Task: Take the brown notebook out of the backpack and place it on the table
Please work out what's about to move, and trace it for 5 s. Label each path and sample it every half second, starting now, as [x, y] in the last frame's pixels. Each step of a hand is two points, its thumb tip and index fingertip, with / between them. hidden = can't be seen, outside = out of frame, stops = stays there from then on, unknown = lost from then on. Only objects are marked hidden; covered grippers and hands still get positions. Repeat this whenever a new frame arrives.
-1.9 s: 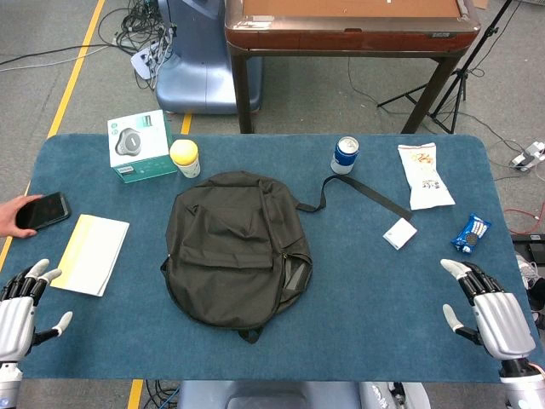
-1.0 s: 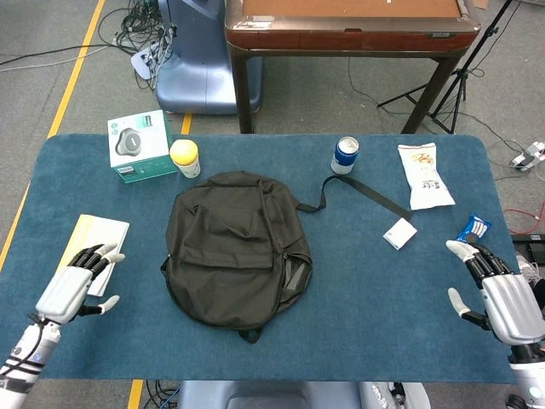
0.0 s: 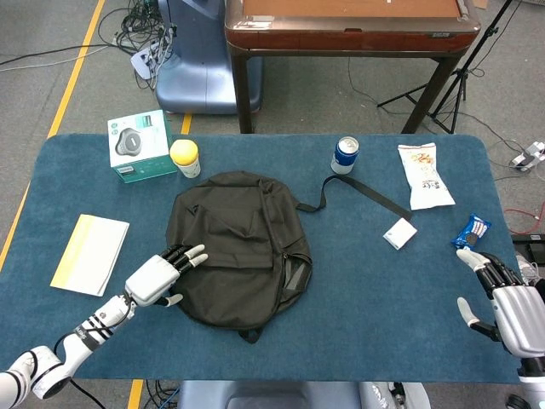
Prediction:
left robot hand: [181, 297]/[206, 256] [188, 296]/[215, 254] [199, 285]/[221, 247] [200, 262]/[218, 229] [197, 243]/[213, 211] [196, 234]/[212, 203] [194, 232]/[209, 201] [189, 232]/[204, 201] [187, 233]/[202, 202] [186, 233]/[199, 202] [183, 233]/[197, 202]
right robot hand: [460, 298]/[457, 251] [464, 300]/[462, 253] [468, 301]/[467, 255] [462, 305]/[459, 258] [404, 316]/[388, 274] [329, 329]/[299, 297] [290, 314]/[261, 289] [272, 305]/[244, 277] [266, 294]/[242, 266] [266, 291]/[240, 260] [262, 289]/[237, 259]

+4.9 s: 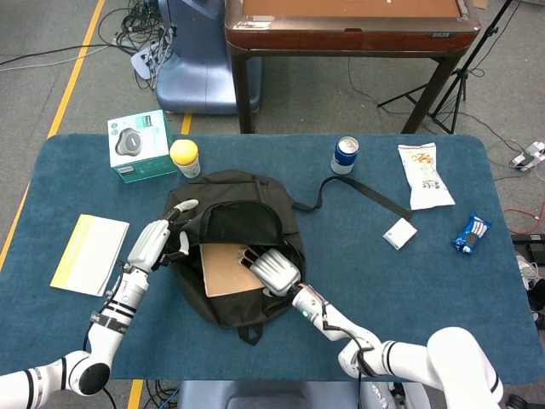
brown spiral notebook: [230, 258] [224, 258] [220, 256] [217, 253] [215, 249] [216, 249] [226, 260] [259, 268] [298, 273] [316, 273] [324, 264]
left robot hand: [183, 233]/[198, 202] [182, 233]/[196, 203] [182, 233]/[196, 203] [181, 231]/[195, 202] [179, 228]/[193, 198] [178, 226]/[191, 196] [177, 229]/[190, 200] [181, 241]/[193, 216] [182, 254]/[190, 222] [176, 259]/[180, 221] [167, 259]/[170, 219]
right robot hand: [263, 290]/[238, 259] [256, 288]/[232, 258] [251, 283]/[229, 257] [244, 277]/[228, 256] [240, 268]/[228, 251] [238, 266]/[227, 251] [250, 270]/[241, 257] [291, 268]/[285, 256] [331, 269]/[327, 258] [343, 263]/[340, 251] [347, 240]/[342, 227]

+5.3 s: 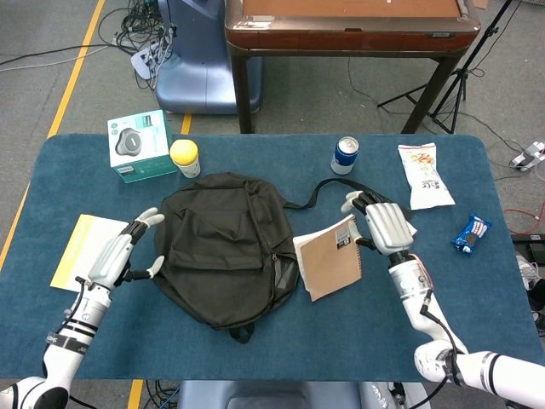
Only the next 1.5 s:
brown spiral notebook: [329, 257] [322, 224] stops
left robot hand: [162, 257]/[163, 217] [148, 254]/[147, 213] [117, 262]/[114, 222] [91, 278]/[86, 239]
right robot hand: [352, 223]/[343, 209] [371, 217]/[363, 177] [418, 245]/[409, 216] [450, 274]/[442, 261]

